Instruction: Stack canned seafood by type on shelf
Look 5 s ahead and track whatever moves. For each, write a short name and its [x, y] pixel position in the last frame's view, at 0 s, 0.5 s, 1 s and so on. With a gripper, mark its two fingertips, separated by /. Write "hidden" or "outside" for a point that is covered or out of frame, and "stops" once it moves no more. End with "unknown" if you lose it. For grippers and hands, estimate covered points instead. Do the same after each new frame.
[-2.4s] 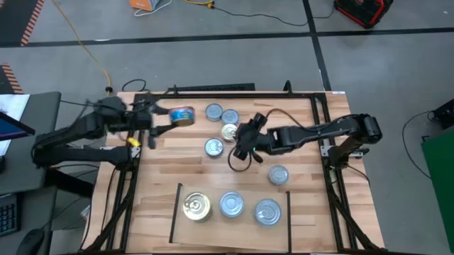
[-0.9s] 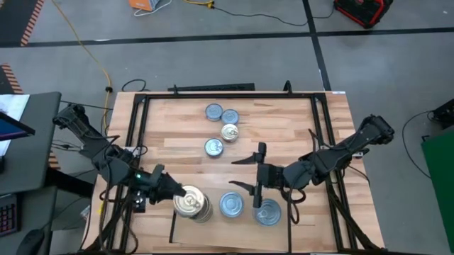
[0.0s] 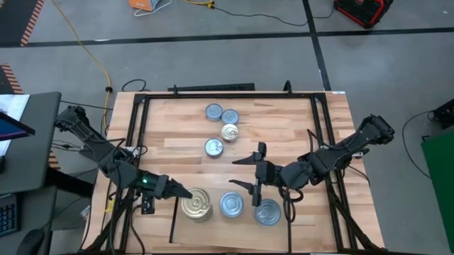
robot's left gripper: [193, 197]/[192, 197] [193, 196]/[191, 197] [194, 193]/[192, 194] [193, 195]/[192, 195] [196, 190]/[196, 189] [196, 190]/[197, 187] [197, 189]/[198, 186] [199, 188]/[199, 182] [199, 191]/[200, 182] [198, 193]/[199, 184] [195, 178]/[199, 178]

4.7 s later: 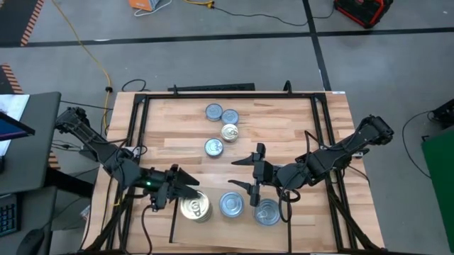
silver can: [278, 175] hidden hidden hidden [278, 175] [278, 175] [289, 169] [290, 169] [292, 168] [295, 154] [295, 149]
silver pull-tab can: [267, 212] [267, 212] [267, 212] [267, 212] [267, 212] [267, 212] [267, 212] [267, 212] [266, 213] [261, 208] [260, 206]
robot's left gripper: [198, 192]/[199, 183] [196, 156]/[197, 165] [197, 112]/[202, 127] [198, 107]/[201, 119] [196, 117]/[199, 128] [191, 114]/[195, 124] [183, 115]/[188, 125] [183, 115]/[188, 125] [183, 117]/[188, 127] [184, 113]/[190, 123] [184, 113]/[190, 123]
robot's right gripper: [229, 180]/[232, 162] [230, 173]/[234, 157] [249, 167]/[255, 154] [268, 165]/[275, 155] [282, 170]/[290, 162] [287, 170]/[296, 162] [294, 164]/[304, 157] [288, 168]/[295, 159] [293, 180]/[300, 169] [290, 159]/[298, 150] [290, 156]/[298, 147]

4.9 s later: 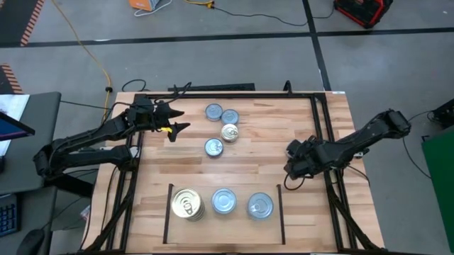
silver can: [295, 149] hidden hidden [293, 133] [291, 125] [289, 122] [288, 126] [287, 129] [285, 131] [283, 134] [275, 140]
robot's left gripper: [184, 113]/[190, 123] [185, 114]/[190, 124] [185, 112]/[190, 121] [186, 107]/[191, 118] [184, 92]/[190, 104] [183, 91]/[190, 103] [185, 94]/[191, 108] stops
robot's right gripper: [290, 155]/[298, 146] [290, 150]/[297, 141] [287, 138]/[294, 130] [288, 126]/[296, 118] [281, 124]/[288, 116] [280, 112]/[289, 105] [285, 120]/[293, 113] [287, 128]/[296, 121] [288, 135]/[296, 127] [288, 139]/[297, 132] [287, 139]/[295, 131]

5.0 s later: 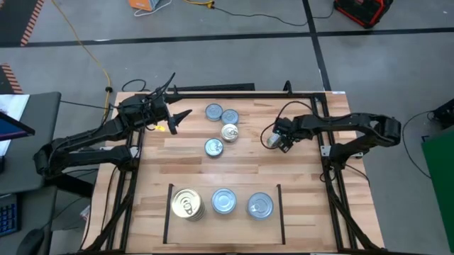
silver can: [275, 140] [271, 142] hidden hidden hidden hidden hidden hidden [250, 155] [237, 171] [228, 189]
robot's left gripper: [186, 97]/[192, 110] [186, 97]/[192, 110] [186, 97]/[192, 110] [185, 96]/[191, 109] [185, 95]/[191, 109] [185, 96]/[191, 109] [184, 97]/[191, 110] [182, 94]/[189, 107] [181, 95]/[189, 107] [181, 97]/[188, 110] [173, 100]/[180, 113]
robot's right gripper: [287, 139]/[295, 131] [281, 139]/[282, 127] [268, 152]/[264, 141] [269, 150]/[264, 139] [276, 146]/[269, 136] [275, 146]/[267, 132] [281, 146]/[275, 136] [275, 144]/[273, 138] [250, 144]/[250, 141] [236, 171]/[236, 169] [224, 185]/[225, 183]

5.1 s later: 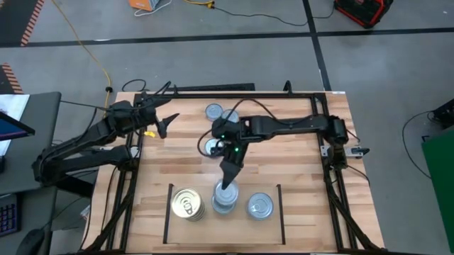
robot's left gripper: [172, 100]/[179, 113] [172, 101]/[179, 114] [172, 101]/[179, 114] [172, 102]/[179, 114] [172, 102]/[179, 115] [173, 103]/[179, 115] [178, 109]/[182, 123] [185, 115]/[189, 128] [187, 111]/[192, 124] stops
robot's right gripper: [223, 188]/[225, 186] [222, 195]/[224, 192] [217, 195]/[222, 191] [222, 196]/[228, 191] [218, 192]/[224, 186] [217, 190]/[224, 184] [228, 151]/[231, 141] [229, 132]/[234, 122] [234, 131]/[240, 121] [238, 135]/[245, 125] [250, 137]/[256, 128]

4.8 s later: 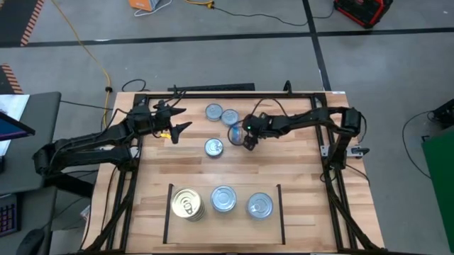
robot's left gripper: [186, 110]/[192, 122] [188, 112]/[192, 124] [188, 114]/[193, 125] [189, 116]/[193, 128] [189, 118]/[193, 129] [189, 120]/[192, 131] [189, 120]/[192, 132] stops
robot's right gripper: [247, 137]/[253, 127] [254, 131]/[259, 121] [239, 137]/[245, 125] [227, 129]/[237, 120] [229, 130]/[240, 123] [232, 131]/[243, 126] [233, 132]/[244, 126] [233, 133]/[246, 124] [234, 131]/[247, 122] [233, 130]/[240, 123] [233, 132]/[238, 124]

